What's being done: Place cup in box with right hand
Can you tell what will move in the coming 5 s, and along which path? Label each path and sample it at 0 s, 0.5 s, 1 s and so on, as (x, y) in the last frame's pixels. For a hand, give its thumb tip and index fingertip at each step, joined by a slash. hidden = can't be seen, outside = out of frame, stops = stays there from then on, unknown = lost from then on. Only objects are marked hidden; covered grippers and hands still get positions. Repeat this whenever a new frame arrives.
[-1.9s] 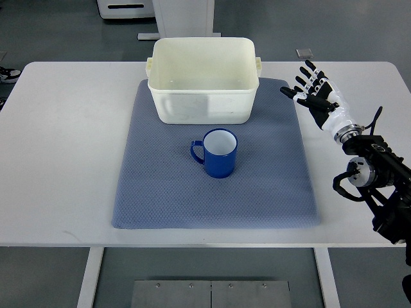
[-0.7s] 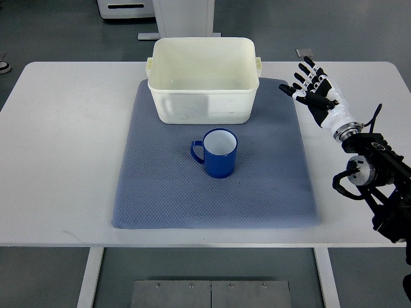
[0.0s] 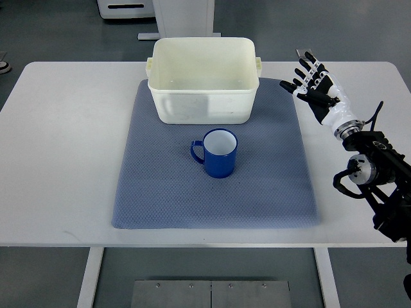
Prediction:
blue mug: (218, 153) (218, 153) (218, 153) (218, 153) (218, 153) (218, 153) (218, 153) (218, 153) (218, 153) (216, 156) (218, 139)
right robot hand: (281, 83)/(306, 53) (283, 65)/(308, 31) (259, 91)/(272, 47) (235, 117)/(236, 62) (211, 142)/(201, 78) (213, 148)/(208, 88) (212, 157)/(209, 100) (208, 165)/(207, 109) (206, 170)/(206, 115) (203, 171)/(200, 133) (204, 153)/(199, 120)

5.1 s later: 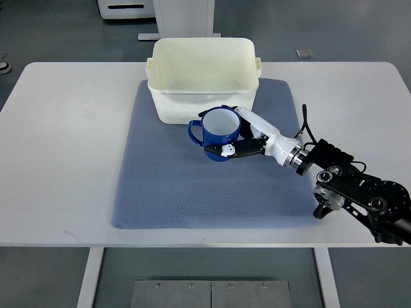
blue mug: (218, 133) (222, 100) (226, 66) (230, 49) (236, 55) (237, 59) (237, 85) (231, 97) (229, 95) stops
right robot hand: (205, 148)/(199, 115) (207, 112)/(209, 78) (208, 77)/(219, 41) (211, 57)/(227, 23) (216, 60)/(232, 31) (218, 63)/(233, 36) (213, 69)/(235, 27) (198, 69)/(221, 17) (234, 67)/(258, 19) (263, 71)/(289, 33) (281, 78)/(308, 51)

